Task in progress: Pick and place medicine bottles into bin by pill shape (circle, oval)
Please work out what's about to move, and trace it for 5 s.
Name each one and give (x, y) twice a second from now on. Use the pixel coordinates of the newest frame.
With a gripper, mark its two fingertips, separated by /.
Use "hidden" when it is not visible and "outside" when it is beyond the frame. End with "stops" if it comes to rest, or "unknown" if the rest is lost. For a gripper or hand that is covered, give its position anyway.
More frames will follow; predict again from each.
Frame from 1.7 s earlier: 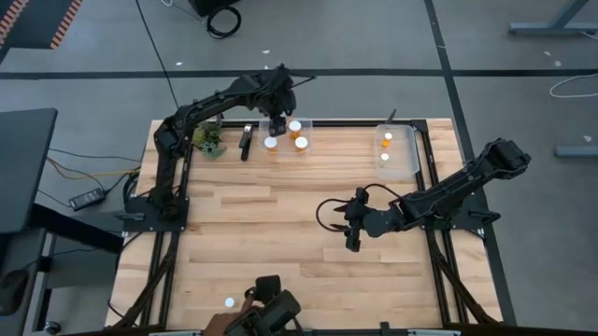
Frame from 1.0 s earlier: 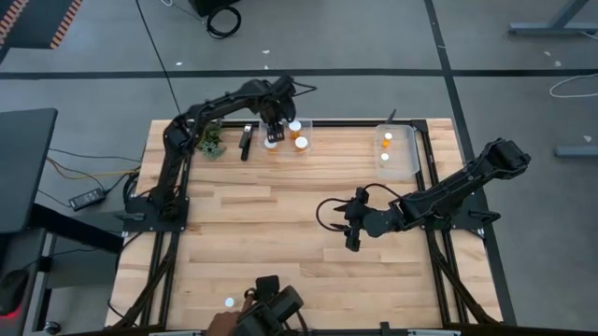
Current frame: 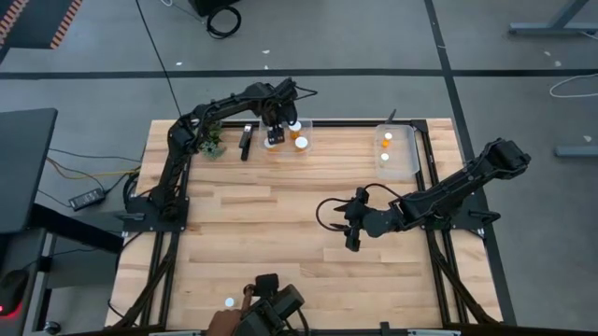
robot's left gripper: (275, 121)/(277, 135) (274, 114)/(276, 129) (265, 144)/(265, 156) (274, 186)/(272, 197) (259, 234)/(256, 244) (246, 256)/(246, 268) (249, 272)/(246, 294) (253, 281)/(251, 304) (263, 280)/(263, 303) (267, 280)/(270, 300) (266, 286)/(268, 305)
robot's right gripper: (331, 224)/(334, 209) (331, 224)/(334, 209) (330, 229)/(333, 214) (335, 237)/(337, 221) stops

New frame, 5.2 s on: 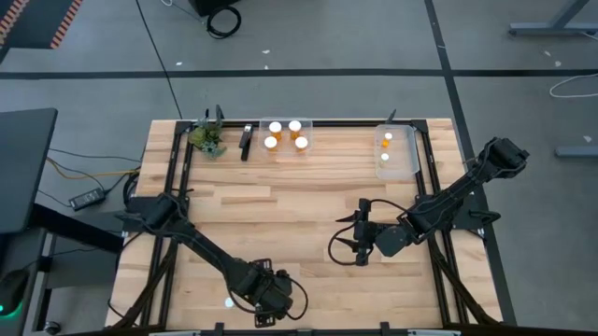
robot's left gripper: (270, 287)/(271, 307) (270, 285)/(271, 304) (269, 274)/(263, 291) (268, 263)/(262, 276) (275, 266)/(270, 278) (277, 268)/(271, 279) (275, 267)/(269, 279) (274, 265)/(268, 279) (273, 268)/(269, 276) (270, 255)/(267, 263) (259, 234)/(258, 242)

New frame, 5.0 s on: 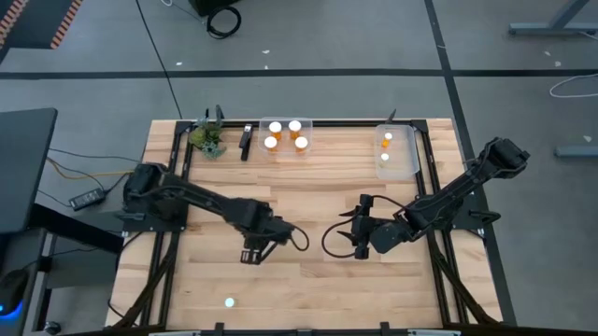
robot's left gripper: (259, 234)/(258, 242) (245, 230)/(243, 238) (244, 230)/(242, 238) (246, 229)/(242, 240) (247, 229)/(243, 242) (237, 225)/(233, 237) (237, 235)/(236, 245) (241, 241)/(241, 249) (252, 235)/(253, 248) (267, 232)/(266, 247) (267, 237)/(266, 246)

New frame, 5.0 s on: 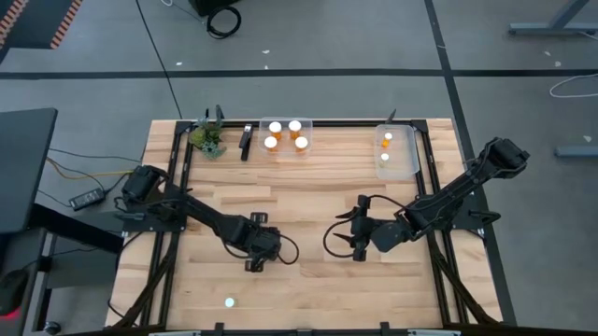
small white-capped medicine bottle: hidden hidden (315, 229) (323, 227) (328, 225) (328, 224) (328, 223) (331, 220) (336, 186) hidden hidden
robot's left gripper: (267, 237)/(266, 246) (285, 237)/(285, 245) (312, 225)/(312, 232) (323, 222)/(323, 229) (327, 220)/(327, 228) (327, 220)/(327, 228) (327, 219)/(327, 228) (324, 215)/(324, 229) (311, 219)/(310, 233) (310, 222)/(308, 231) (310, 212)/(309, 220)
robot's right gripper: (334, 233)/(336, 217) (331, 242)/(331, 225) (328, 241)/(329, 224) (328, 235)/(329, 219) (328, 234)/(329, 218) (327, 228)/(329, 215) (325, 226)/(326, 217) (327, 226)/(328, 217) (345, 194)/(348, 186) (366, 160)/(371, 155) (381, 147)/(388, 144)

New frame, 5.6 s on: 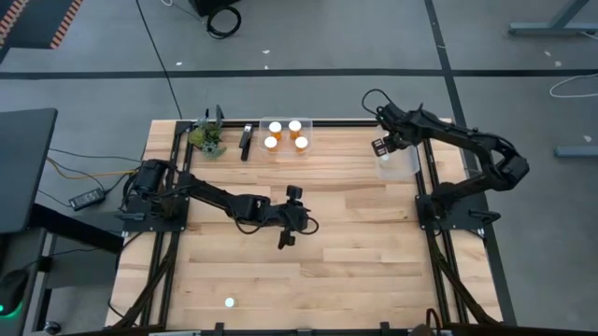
robot's left gripper: (310, 209)/(309, 216) (310, 209)/(309, 216) (310, 209)/(309, 216) (310, 210)/(309, 216) (309, 205)/(308, 211) (298, 224)/(296, 230) (273, 248)/(271, 254) (224, 262)/(224, 271) (220, 283)/(219, 301) (225, 291)/(224, 309) (230, 295)/(230, 311)
robot's right gripper: (391, 146)/(398, 144) (389, 146)/(396, 144) (389, 149)/(396, 148) (388, 150)/(396, 148) (386, 142)/(398, 138) (365, 152)/(375, 144) (353, 177)/(361, 165) stops

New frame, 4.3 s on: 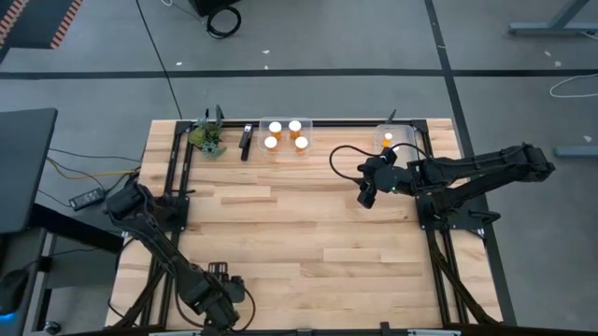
robot's left gripper: (223, 290)/(222, 309) (229, 297)/(228, 313) (233, 294)/(233, 307) (240, 290)/(240, 298) (276, 260)/(275, 268) (295, 219)/(293, 227) (307, 215)/(305, 223) (313, 218)/(313, 226) (313, 217)/(312, 227) (307, 214)/(305, 230) (283, 213)/(280, 225)
robot's right gripper: (352, 179)/(359, 167) (352, 178)/(359, 166) (352, 178)/(359, 166) (352, 178)/(359, 166) (350, 178)/(358, 166) (350, 178)/(357, 166) (349, 179)/(357, 167) (349, 179)/(357, 168) (349, 179)/(357, 167) (341, 191)/(346, 177) (323, 216)/(325, 201)

